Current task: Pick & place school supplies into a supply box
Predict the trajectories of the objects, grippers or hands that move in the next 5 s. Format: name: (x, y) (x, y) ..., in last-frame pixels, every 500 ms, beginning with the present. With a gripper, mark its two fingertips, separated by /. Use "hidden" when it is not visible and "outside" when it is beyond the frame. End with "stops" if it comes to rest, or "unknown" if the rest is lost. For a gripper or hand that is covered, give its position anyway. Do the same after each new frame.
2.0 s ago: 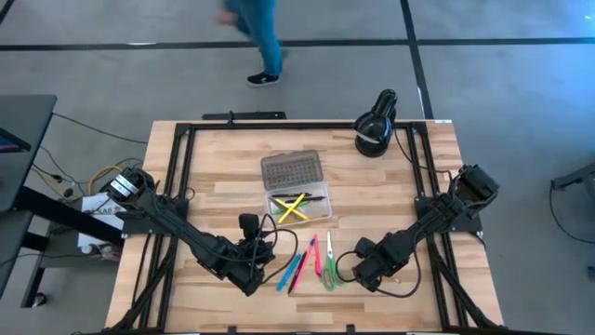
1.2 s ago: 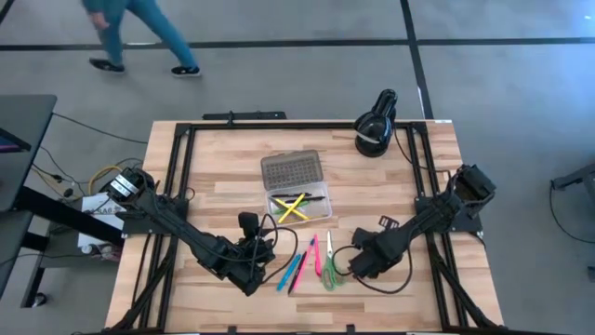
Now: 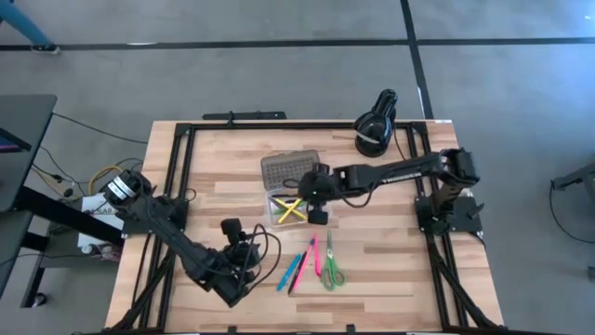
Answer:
robot's left gripper: (257, 234)/(259, 243) (256, 234)/(259, 243) (256, 234)/(259, 243) (265, 241)/(268, 250) (282, 255)/(284, 264) (292, 265)/(292, 274) (292, 264)/(293, 272) (283, 259)/(284, 263) (274, 254)/(275, 256) (278, 232)/(279, 234) (295, 199)/(295, 201)
robot's right gripper: (305, 197)/(305, 197) (306, 207)/(306, 204) (306, 203)/(306, 195) (325, 207)/(325, 199) (350, 223)/(352, 215) (359, 227)/(361, 220) stops

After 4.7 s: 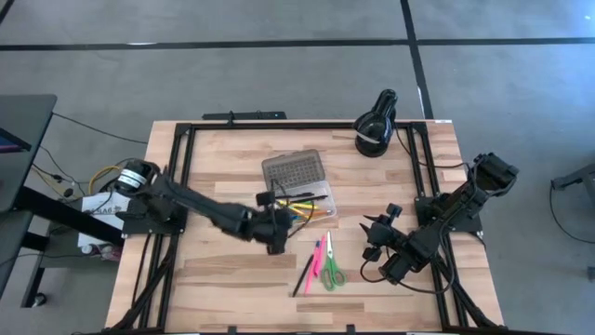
green-handled scissors: (331, 264) (331, 264) (331, 264) (331, 264) (331, 264) (331, 264) (331, 264) (333, 265) (339, 266) (345, 267) (361, 262)
robot's left gripper: (286, 217)/(286, 219) (300, 192)/(300, 194) (304, 188)/(304, 190) (304, 192)/(304, 194) (306, 188)/(306, 191) (306, 189)/(307, 199) (294, 214)/(293, 225) (279, 239)/(279, 250) (273, 240)/(275, 251) stops
robot's right gripper: (360, 223)/(364, 217) (360, 224)/(363, 217) (360, 224)/(363, 217) (359, 224)/(363, 218) (359, 224)/(363, 218) (357, 224)/(361, 218) (337, 238)/(339, 231) (336, 262)/(336, 254) (329, 282)/(328, 274) (334, 282)/(333, 274) (349, 276)/(349, 268)

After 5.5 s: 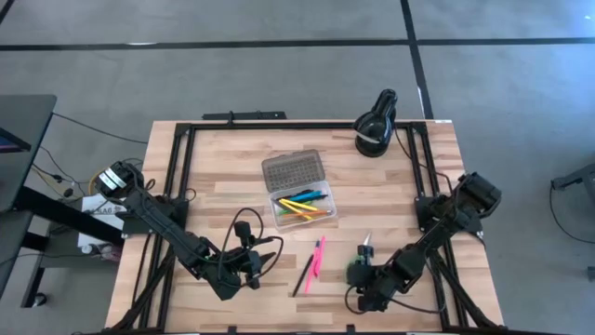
robot's right gripper: (348, 283)/(348, 275) (356, 292)/(356, 284) (363, 293)/(363, 285) (372, 286)/(374, 278) (374, 286)/(377, 280) (366, 287)/(371, 281) (368, 289)/(372, 283) (366, 289)/(373, 280) (370, 287)/(375, 278) (376, 280)/(378, 273) (379, 275)/(380, 269)

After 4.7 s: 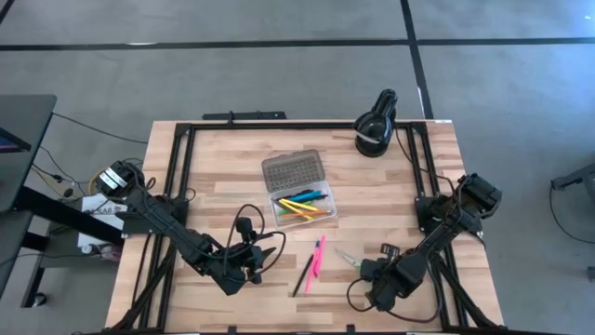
green-handled scissors: (361, 266) (362, 267) (362, 267) (362, 262) (358, 248) (344, 231) (323, 212) (310, 202) stops
robot's right gripper: (378, 278)/(379, 271) (378, 275)/(379, 269) (379, 274)/(379, 270) (378, 272)/(379, 268) (379, 257)/(379, 253) (362, 235)/(362, 231) (340, 214)/(340, 210) (322, 199)/(321, 196) (322, 202)/(322, 198) (323, 203)/(323, 200) (326, 206)/(325, 202)

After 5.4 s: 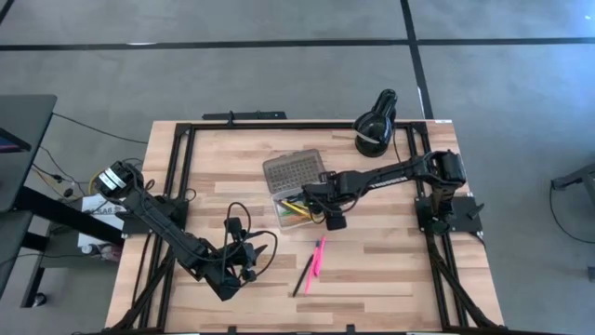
black pencil: (303, 275) (303, 275) (303, 275) (303, 275) (303, 275) (303, 275) (303, 275) (303, 275) (302, 275) (298, 274) (286, 271)
robot's left gripper: (264, 233)/(267, 244) (264, 237)/(267, 247) (282, 258)/(283, 269) (298, 270)/(297, 281) (306, 269)/(303, 280) (312, 276)/(309, 287) (309, 276)/(305, 286) (310, 276)/(306, 287) (307, 275)/(303, 285) (301, 273)/(298, 283) (288, 267)/(285, 278)
robot's right gripper: (327, 209)/(325, 198) (322, 217)/(320, 205) (329, 244)/(327, 232) (342, 254)/(342, 242) (354, 250)/(357, 239) stops

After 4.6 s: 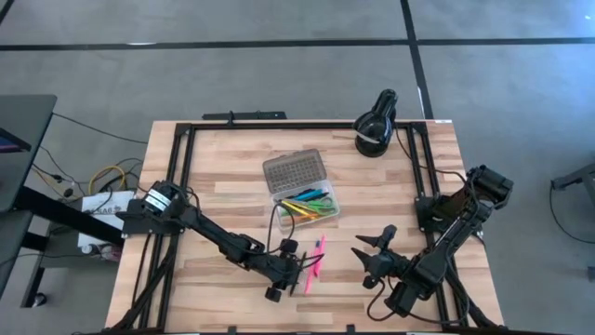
black pencil: (297, 274) (284, 270) (288, 270) (288, 270) (288, 270) hidden hidden hidden hidden hidden hidden
robot's left gripper: (299, 272)/(296, 282) (287, 268)/(284, 279) (283, 266)/(282, 277) (302, 271)/(299, 281) (295, 270)/(292, 280) (284, 272)/(282, 282) (281, 273)/(279, 284) (273, 263)/(274, 273) (280, 267)/(281, 277) (274, 265)/(276, 275) (270, 262)/(271, 271)

